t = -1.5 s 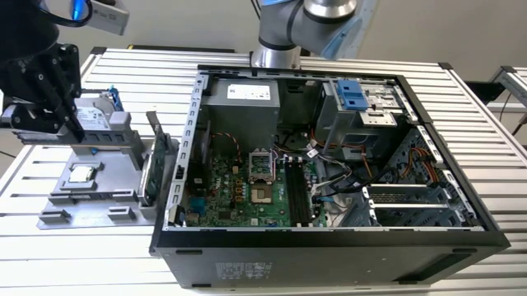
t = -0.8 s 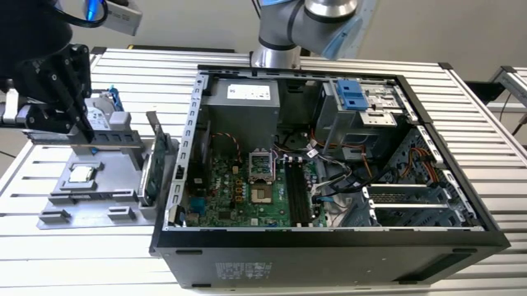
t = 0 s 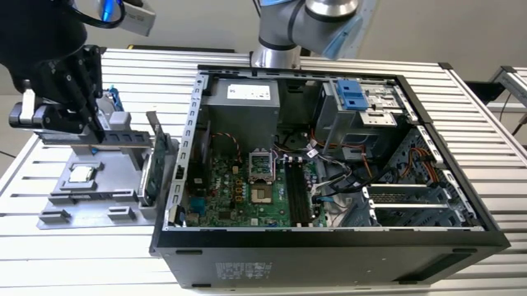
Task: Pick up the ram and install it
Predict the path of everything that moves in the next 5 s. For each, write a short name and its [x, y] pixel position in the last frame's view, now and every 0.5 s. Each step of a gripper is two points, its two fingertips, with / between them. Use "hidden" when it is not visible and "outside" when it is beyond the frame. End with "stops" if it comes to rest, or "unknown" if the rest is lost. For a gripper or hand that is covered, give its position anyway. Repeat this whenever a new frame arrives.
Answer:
RAM stick: [95, 138] [101, 138] [107, 139] [113, 139] [118, 139] [123, 139] [128, 139] [133, 139] [138, 139] [142, 139] [146, 139]
gripper: [96, 138]/[96, 138] [102, 138]/[102, 138] [108, 138]/[108, 138] [114, 138]/[114, 138] [119, 138]/[119, 138] [124, 138]/[124, 138] [130, 138]/[130, 138] [135, 138]/[135, 138] [140, 138]/[140, 138] [144, 138]/[144, 138] [149, 138]/[149, 138]

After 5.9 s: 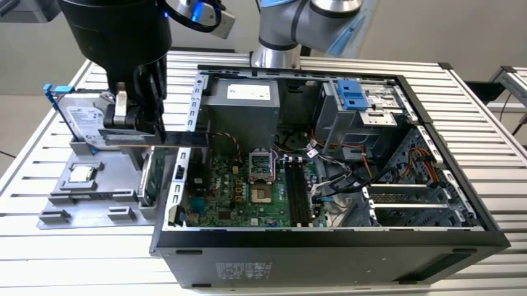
RAM stick: [155, 139] [159, 139] [164, 139] [169, 139] [173, 139] [178, 139] [184, 139] [188, 139] [193, 139] [198, 139] [203, 139]
gripper: [158, 138]/[158, 138] [163, 138]/[163, 138] [168, 139]/[168, 139] [172, 139]/[172, 139] [176, 139]/[176, 139] [182, 139]/[182, 139] [186, 139]/[186, 139] [190, 139]/[190, 139] [194, 139]/[194, 139] [200, 139]/[200, 139] [204, 139]/[204, 139]

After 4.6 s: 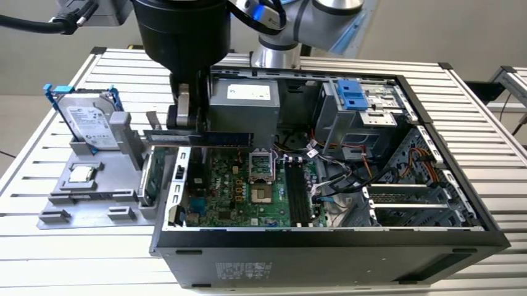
RAM stick: [199, 139] [203, 139] [208, 139] [212, 139] [216, 139] [219, 139] [222, 139] [225, 139] [228, 139] [232, 139] [236, 139]
gripper: [201, 139]/[201, 139] [205, 139]/[205, 139] [209, 139]/[209, 139] [213, 139]/[213, 139] [217, 139]/[217, 139] [221, 139]/[221, 139] [225, 139]/[225, 139] [228, 139]/[228, 139] [232, 139]/[232, 139] [236, 139]/[236, 139] [239, 139]/[239, 139]

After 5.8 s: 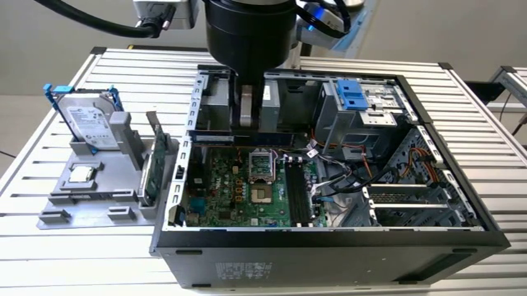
RAM stick: [241, 139] [246, 139] [251, 139] [255, 139] [258, 139] [261, 139] [265, 139] [270, 139] [276, 140] [282, 140] [288, 140]
gripper: [244, 139]/[244, 139] [248, 139]/[248, 139] [252, 139]/[252, 139] [256, 139]/[256, 139] [259, 139]/[259, 139] [263, 139]/[263, 139] [266, 139]/[266, 139] [271, 140]/[271, 140] [276, 140]/[276, 140] [281, 140]/[281, 140] [287, 140]/[287, 140]

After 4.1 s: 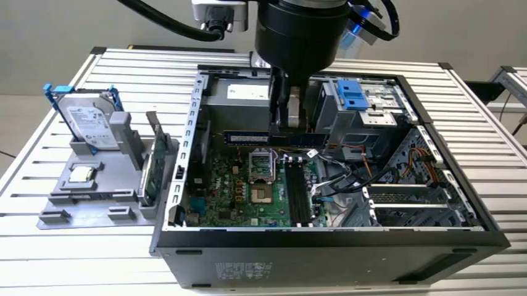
RAM stick: [277, 140] [283, 140] [289, 140] [295, 140] [301, 140] [308, 140] [315, 140] [321, 140] [327, 140] [333, 140] [340, 140]
gripper: [277, 140]/[277, 140] [282, 140]/[282, 140] [288, 140]/[288, 140] [294, 140]/[294, 140] [301, 140]/[301, 140] [308, 140]/[308, 140] [314, 140]/[314, 140] [320, 140]/[320, 140] [326, 140]/[326, 140] [332, 140]/[332, 140] [338, 140]/[338, 140]

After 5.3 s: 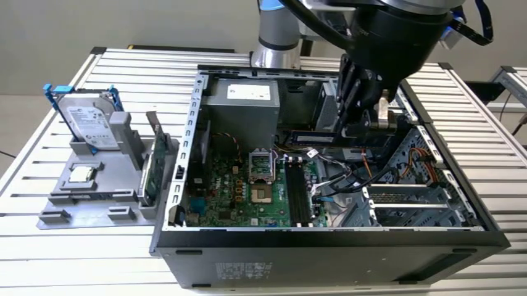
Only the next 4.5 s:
RAM stick: [344, 140] [350, 140] [356, 140] stops
gripper: [342, 140]/[342, 140] [347, 140]/[347, 140] [353, 140]/[353, 140] stops

